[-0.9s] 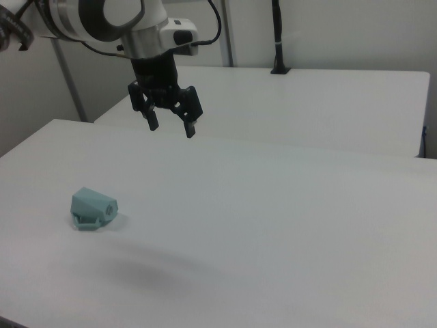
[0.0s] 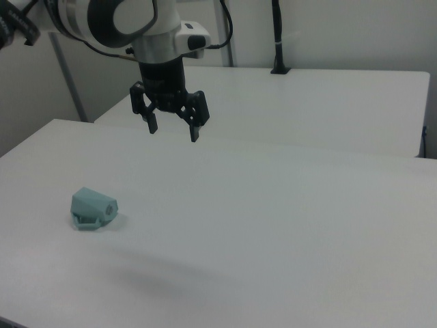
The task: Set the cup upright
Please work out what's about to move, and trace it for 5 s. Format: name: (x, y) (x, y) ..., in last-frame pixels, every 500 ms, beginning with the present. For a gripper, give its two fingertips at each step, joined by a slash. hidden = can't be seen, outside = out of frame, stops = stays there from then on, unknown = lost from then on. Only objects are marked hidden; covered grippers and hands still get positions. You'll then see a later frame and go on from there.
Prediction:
teal hexagonal mug: (94, 208) (94, 208) (94, 208) (94, 208) (94, 208) (94, 208) (94, 208) (94, 208) (94, 208) (97, 201) (103, 186)
gripper: (195, 138)/(156, 131) (152, 124)/(117, 124) (106, 125)/(76, 131) (94, 141)/(74, 151) (75, 154)/(61, 167) (73, 170)/(61, 184) (85, 181)/(76, 196) (88, 190)/(83, 206) (86, 192)/(83, 207) (90, 196)/(89, 201) (95, 195)/(94, 198)

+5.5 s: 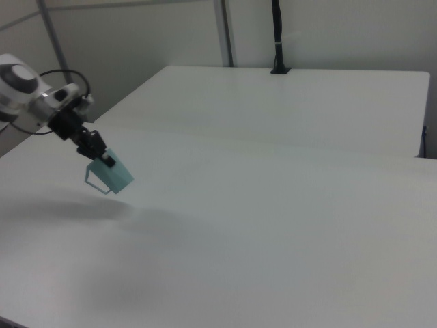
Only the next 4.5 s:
teal hexagonal mug: (110, 172) (136, 174) (156, 182) (172, 193) (188, 204) (189, 206) stops
gripper: (112, 164)/(111, 164) (153, 171)/(152, 171) (174, 176)/(173, 175) (195, 191)/(194, 190) (204, 205)/(202, 204) (206, 211)/(198, 206) (206, 200)/(181, 187) (180, 143)/(149, 134) (180, 136)/(147, 129) unknown

